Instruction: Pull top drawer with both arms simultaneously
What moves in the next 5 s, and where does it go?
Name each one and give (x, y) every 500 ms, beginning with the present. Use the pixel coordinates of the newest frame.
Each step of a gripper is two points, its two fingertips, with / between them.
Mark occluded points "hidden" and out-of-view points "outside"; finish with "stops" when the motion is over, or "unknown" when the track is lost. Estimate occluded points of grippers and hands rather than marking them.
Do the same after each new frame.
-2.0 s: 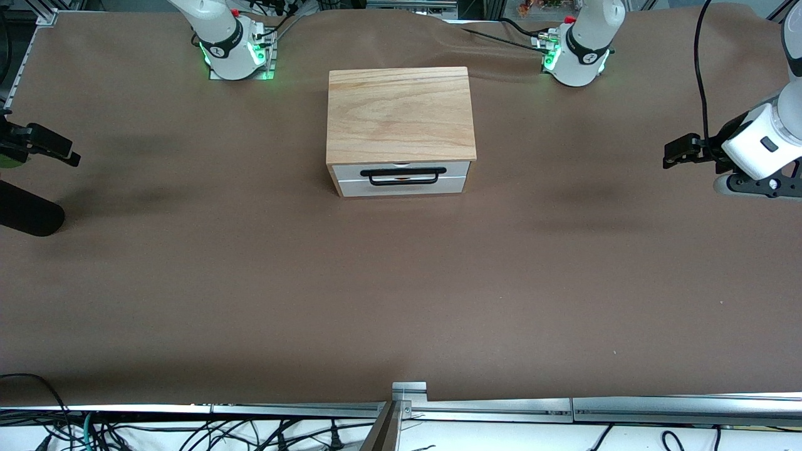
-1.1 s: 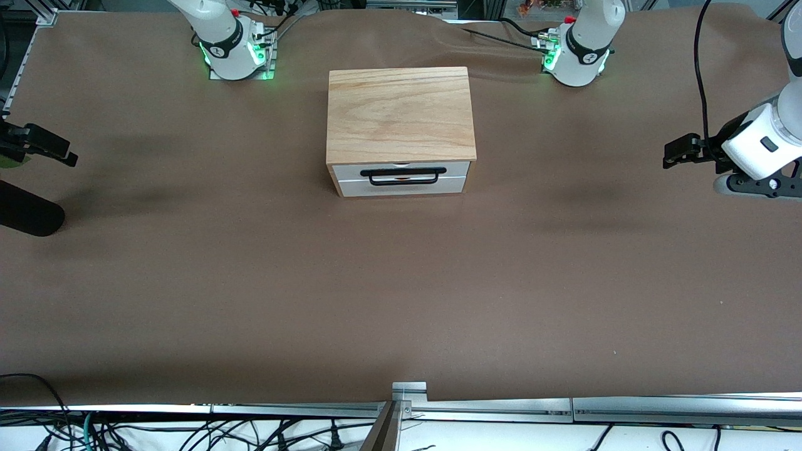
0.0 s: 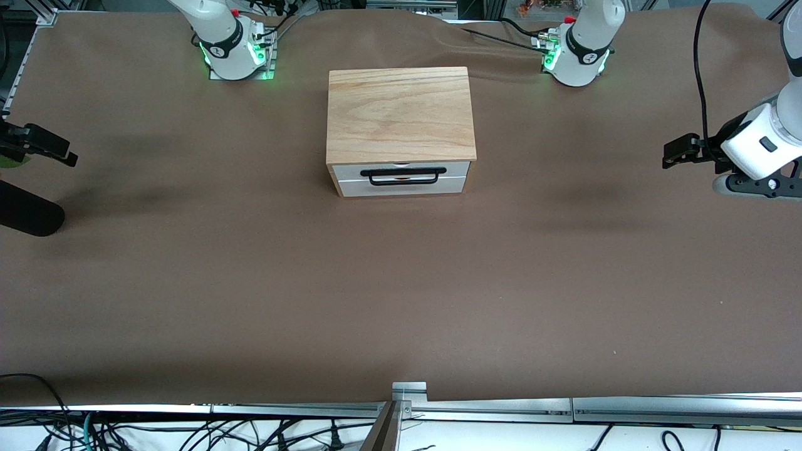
robot's left gripper: (665, 163)/(714, 167) (665, 163)/(713, 167) (662, 164)/(710, 168) (637, 187)/(679, 191) (582, 197)/(614, 199) (500, 190)/(521, 194) (474, 180)/(483, 195) (446, 174)/(448, 190) (429, 169)/(430, 181) stops
robot's right gripper: (25, 158)/(73, 162) (34, 162)/(81, 165) (96, 182)/(141, 180) (170, 189)/(202, 184) (244, 217)/(256, 207) (275, 218)/(280, 207) (300, 214)/(297, 203) (330, 213)/(326, 200) (350, 216)/(346, 202) (368, 208)/(364, 192) (373, 196)/(370, 180)

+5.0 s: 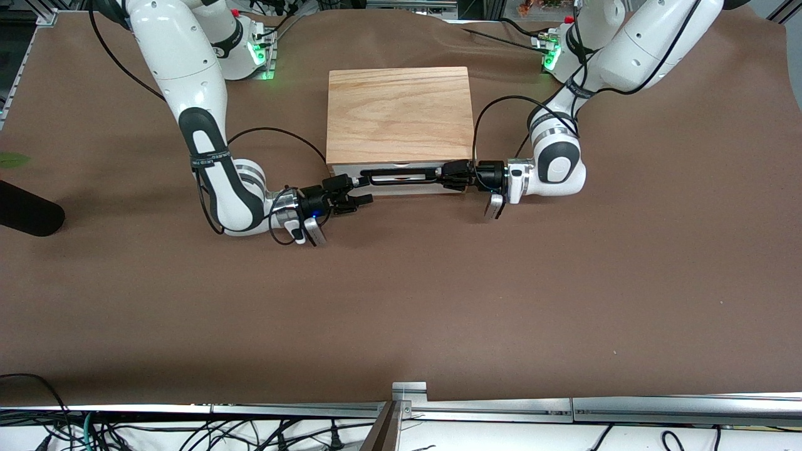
white-front wooden drawer with black handle: (401, 128) (401, 128) (401, 128) (401, 128) (401, 128) (401, 128) (401, 129) (401, 135) (402, 143) (402, 151) (402, 159)
robot's left gripper: (425, 173)/(425, 178) (424, 175)/(424, 176) (424, 175)/(424, 176) (424, 175)/(424, 176) (424, 175)/(424, 176) (424, 175)/(424, 176) (424, 175)/(424, 177) (424, 183)/(424, 184) (426, 190)/(426, 192) (427, 200)/(427, 201) (427, 209)/(427, 210)
robot's right gripper: (373, 196)/(370, 180) (374, 191)/(371, 175) (380, 186)/(377, 170) (383, 184)/(381, 169) (387, 180)/(386, 172) (388, 178)/(388, 174) (388, 178)/(387, 175) (387, 186)/(387, 182) (389, 194)/(389, 191) (390, 203)/(390, 200) (390, 213)/(390, 210)

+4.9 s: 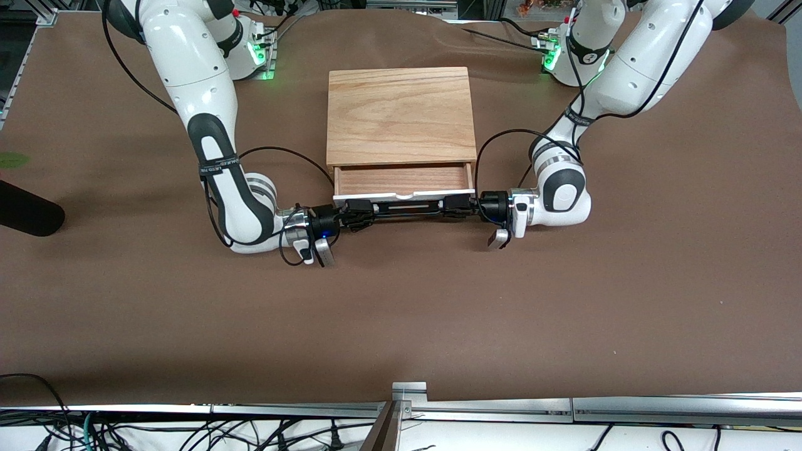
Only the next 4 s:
robot's left gripper: (427, 207)/(427, 208) (428, 218)/(428, 219) (428, 221)/(428, 222) (429, 222)/(429, 223) (448, 234)/(448, 236) (483, 245)/(486, 245) (547, 220)/(567, 224) (625, 190)/(664, 204) (657, 176)/(699, 190)
robot's right gripper: (390, 211)/(390, 208) (391, 222)/(391, 220) (391, 225)/(391, 223) (364, 251)/(363, 245) (350, 260)/(349, 247) (280, 266)/(292, 254) (230, 268)/(257, 261) (174, 263)/(214, 261) (40, 207)/(88, 211)

